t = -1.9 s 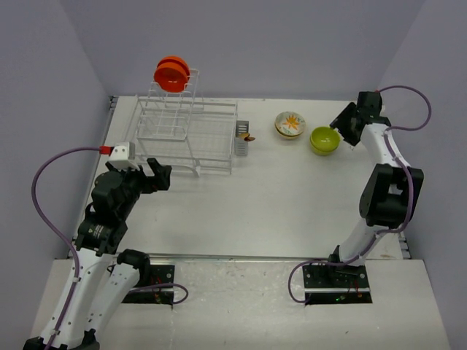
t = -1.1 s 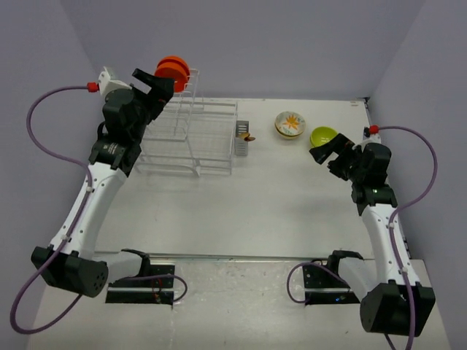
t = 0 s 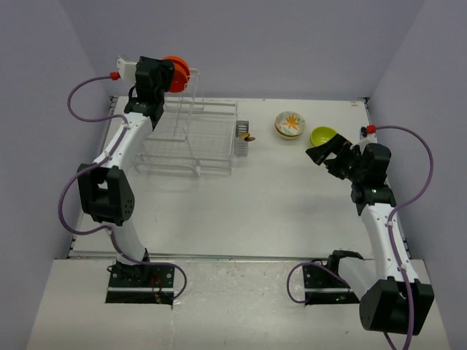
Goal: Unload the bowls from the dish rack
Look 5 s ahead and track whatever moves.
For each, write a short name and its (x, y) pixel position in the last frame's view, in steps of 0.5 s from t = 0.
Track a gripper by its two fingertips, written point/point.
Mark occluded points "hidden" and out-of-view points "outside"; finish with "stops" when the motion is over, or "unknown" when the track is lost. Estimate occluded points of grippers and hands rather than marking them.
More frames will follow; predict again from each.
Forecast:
orange bowl: (171, 77) (169, 77) (167, 75) (162, 68) (164, 61) (240, 132) (255, 212) (263, 215) (263, 206) (285, 171) (290, 167)
robot's left gripper: (167, 72)/(170, 62) (171, 65)/(171, 64) (171, 66)/(171, 65) (164, 57)/(164, 56) (168, 56)/(168, 55) (254, 142)/(254, 142) (259, 229)/(259, 230) (259, 234)/(259, 234) (255, 209)/(261, 236) (221, 173)/(247, 187) (171, 151)/(199, 145)
robot's right gripper: (308, 150)/(324, 160) (306, 149)/(322, 158) (305, 150)/(321, 158) (305, 151)/(321, 159) (305, 150)/(321, 159) (309, 148)/(325, 152) (280, 180)/(299, 179) (266, 212)/(276, 208) (271, 203)/(272, 203) (299, 175)/(300, 176) (303, 170)/(308, 173)

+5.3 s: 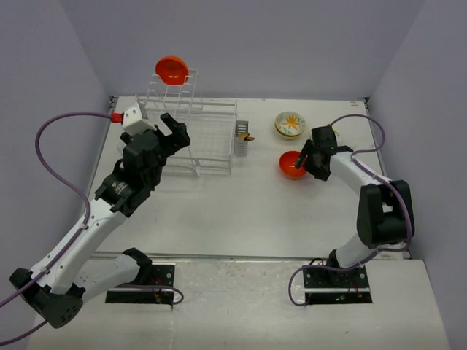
orange bowl: (171, 70) (171, 70) (171, 70) (171, 70) (171, 70) (171, 70) (171, 69) (165, 67) (169, 60) (206, 64) (251, 113)
robot's left gripper: (156, 135)/(182, 124) (159, 106)/(174, 89) (160, 70)/(169, 48) (174, 73)/(181, 50) (175, 64)/(177, 58) (176, 58)/(176, 58) (175, 58)/(176, 58) (170, 56)/(170, 56) (175, 52)/(175, 52) (197, 45)/(197, 45) (267, 122)/(267, 122)
robot's right gripper: (299, 167)/(316, 175) (315, 155)/(337, 167) (305, 161)/(327, 172) (304, 164)/(325, 174) (301, 166)/(322, 174) (302, 166)/(322, 174) (302, 166)/(323, 174) (302, 166)/(323, 174) (301, 167)/(321, 174) (301, 167)/(322, 174) (307, 161)/(328, 168)

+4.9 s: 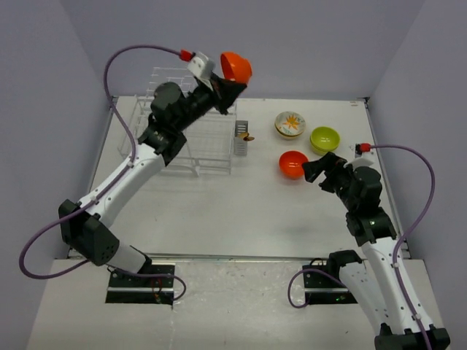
orange bowl: (236, 69) (267, 188) (268, 195) (271, 196) (286, 171) (296, 156) (294, 158) stops
robot's left gripper: (246, 85)/(246, 85) (265, 204)/(265, 204) (264, 222)/(264, 222) (267, 218)/(267, 218) (245, 171)/(261, 196) (173, 169)/(203, 178) (148, 174)/(179, 178) (141, 168)/(171, 167) (120, 165)/(148, 158) (120, 170)/(148, 163) (119, 177)/(147, 169)
robot's right gripper: (304, 163)/(325, 171) (300, 151)/(323, 155) (273, 194)/(291, 191) (277, 194)/(279, 194) (304, 167)/(306, 168) (309, 160)/(310, 161) (307, 160)/(308, 161) (302, 154)/(314, 162) (316, 157)/(322, 161) (347, 165)/(376, 174) (333, 182)/(363, 183)

